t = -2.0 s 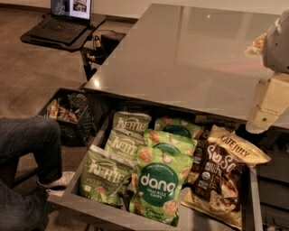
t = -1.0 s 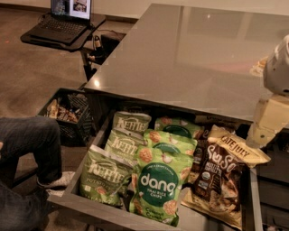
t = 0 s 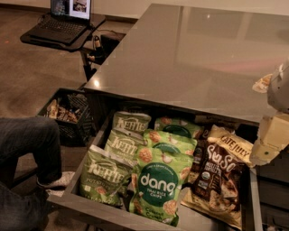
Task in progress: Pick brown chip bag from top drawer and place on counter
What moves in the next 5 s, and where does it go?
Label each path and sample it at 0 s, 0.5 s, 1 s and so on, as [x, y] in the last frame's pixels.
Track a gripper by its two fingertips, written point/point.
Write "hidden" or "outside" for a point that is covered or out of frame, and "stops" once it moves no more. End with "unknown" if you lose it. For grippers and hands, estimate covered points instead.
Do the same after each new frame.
robot gripper: [256, 162]/[254, 88] [254, 178]/[258, 106] [249, 184]/[257, 117] [247, 188]/[257, 123] [243, 192]/[256, 126] [233, 193]/[249, 132] [227, 194]/[244, 135] [226, 188]/[242, 137] [226, 184]/[241, 138] [229, 182]/[245, 139] [231, 180]/[247, 139]

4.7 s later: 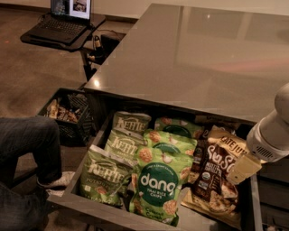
brown chip bag: [222, 176] [222, 176] [222, 176] [222, 176] [221, 178] [218, 181] [217, 181] [216, 180] [222, 169] [231, 157] [239, 153]
robot gripper: [231, 181]/[247, 139] [230, 180]/[246, 139] [229, 179]/[244, 139] [227, 179]/[242, 140] [226, 179]/[240, 142] [228, 175]/[237, 148] [230, 168]/[234, 155] [231, 163]/[233, 157] [240, 156]/[242, 150] [254, 148]/[256, 143] [265, 144]/[267, 138]

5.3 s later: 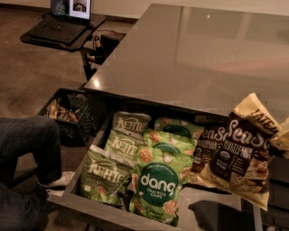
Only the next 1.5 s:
brown chip bag: [243, 151] [237, 151] [231, 152] [225, 154]
robot gripper: [272, 142]/[274, 136] [265, 141]/[267, 134] [258, 140]/[261, 133] [254, 142]/[257, 134]

